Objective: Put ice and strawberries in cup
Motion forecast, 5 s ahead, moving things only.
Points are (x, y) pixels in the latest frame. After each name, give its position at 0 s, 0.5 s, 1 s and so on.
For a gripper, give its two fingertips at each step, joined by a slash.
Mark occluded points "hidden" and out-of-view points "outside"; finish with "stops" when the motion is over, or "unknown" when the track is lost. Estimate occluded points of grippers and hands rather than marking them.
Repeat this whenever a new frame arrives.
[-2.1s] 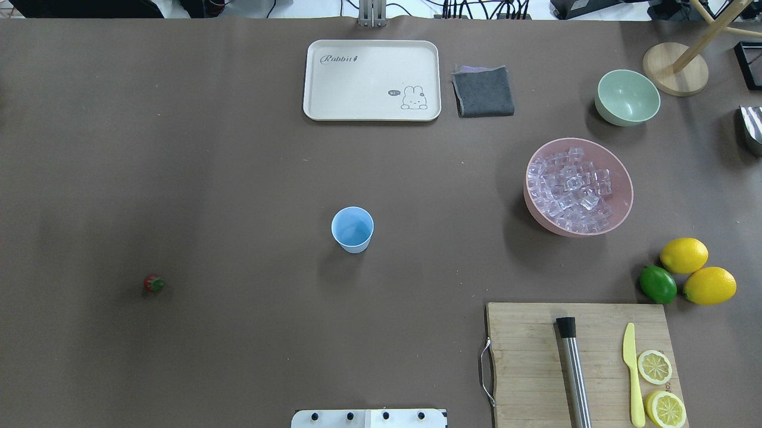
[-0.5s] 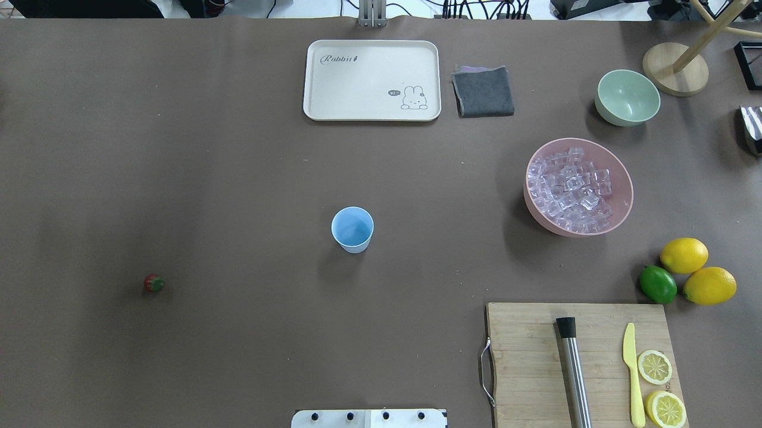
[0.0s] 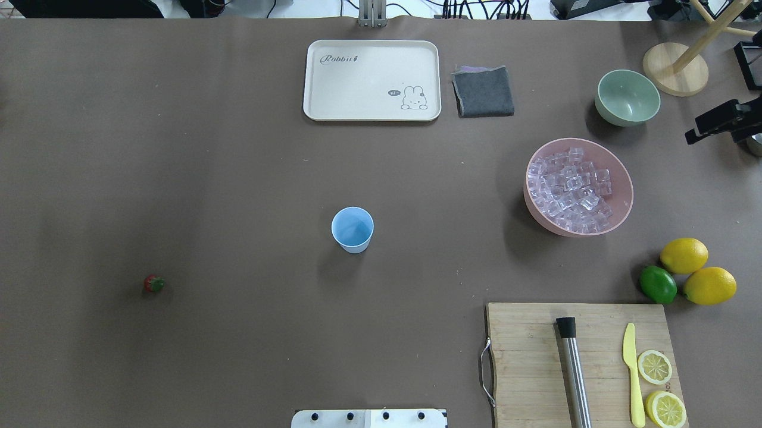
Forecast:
black robot gripper: (688, 143)/(736, 140) (625, 148)/(673, 145) (594, 164)/(639, 161) (581, 188)/(624, 184) (575, 198)/(614, 194) (576, 201)/(609, 197) (579, 201)/(608, 197) (579, 203)/(607, 199) (579, 206)/(605, 202) (581, 207)/(600, 204) (579, 193)/(596, 190)

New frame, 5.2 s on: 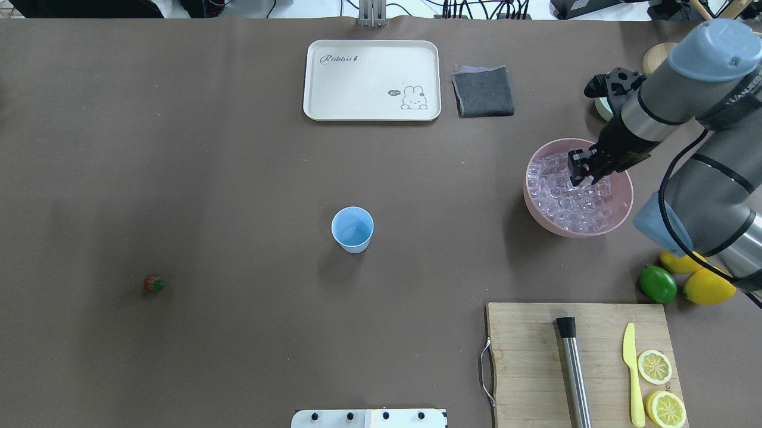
clear ice cube: (586, 182) (514, 188) (442, 194) (371, 201) (358, 218) (352, 226) (351, 231) stops
black robot gripper: (576, 184)/(594, 181) (505, 190)/(523, 187) (434, 195)/(451, 193) (362, 201)/(380, 200) (349, 217)/(368, 217) (342, 226)/(362, 225) (333, 220)/(371, 221) (352, 205)/(403, 208) (410, 183)/(461, 187) (469, 162)/(519, 166) (512, 151)/(556, 168)

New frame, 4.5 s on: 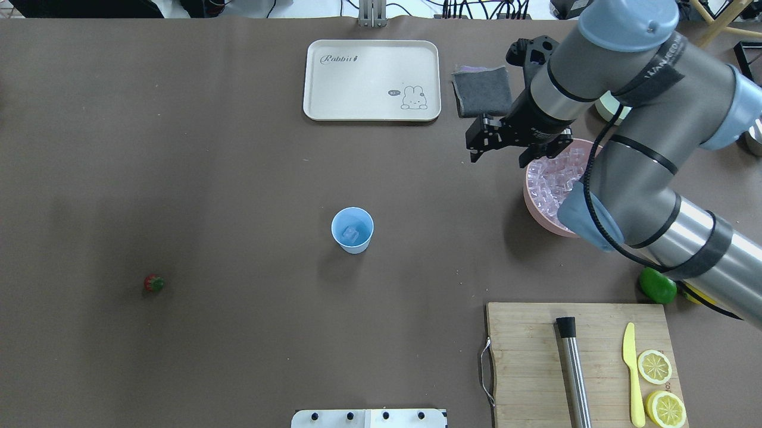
black robot gripper: (473, 160)/(523, 165) (514, 150)/(558, 168) (552, 141)/(590, 171) (548, 158)/(581, 189) (537, 174)/(567, 205) (532, 183)/(559, 213) (531, 188)/(557, 215) (532, 192)/(555, 217) (537, 196)/(553, 213) (541, 197)/(553, 209) (545, 185)/(557, 197)

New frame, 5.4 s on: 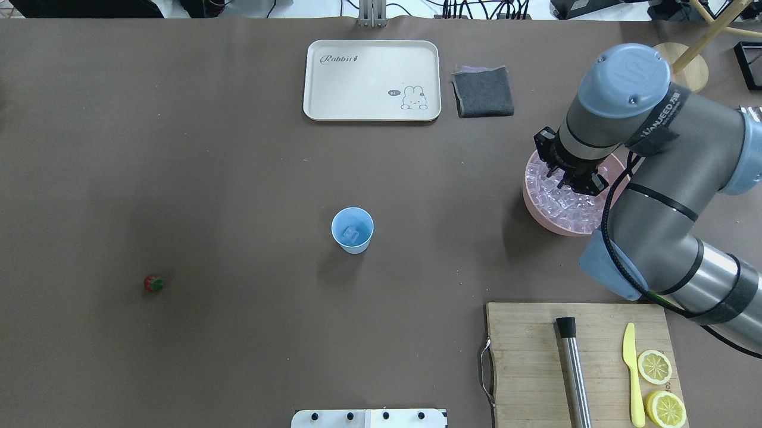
clear ice cube: (552, 182) (514, 153) (449, 162) (366, 218) (361, 225) (357, 232) stops
black robot gripper: (548, 175)/(560, 187) (511, 144)/(525, 155) (446, 153)/(459, 163) (361, 208)/(376, 216) (347, 205)/(377, 221) (334, 201)/(380, 225) (375, 182)/(426, 206) (433, 163)/(485, 182) (499, 166)/(548, 172) (536, 176)/(579, 175) (553, 186)/(588, 182)

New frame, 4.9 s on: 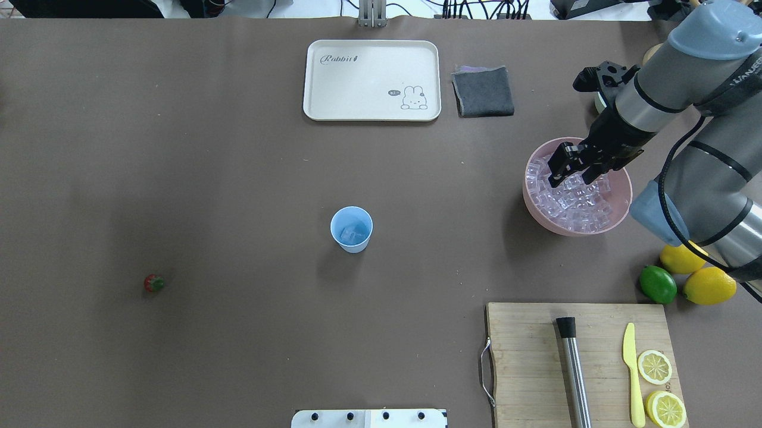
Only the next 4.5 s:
black robot gripper: (554, 185)/(588, 182) (552, 189)/(584, 186) (550, 193)/(580, 191) (549, 197)/(575, 195) (545, 198)/(570, 196) (540, 200)/(565, 197) (540, 203)/(563, 200) (542, 207)/(561, 203) (542, 207)/(559, 203) (540, 199)/(557, 195)

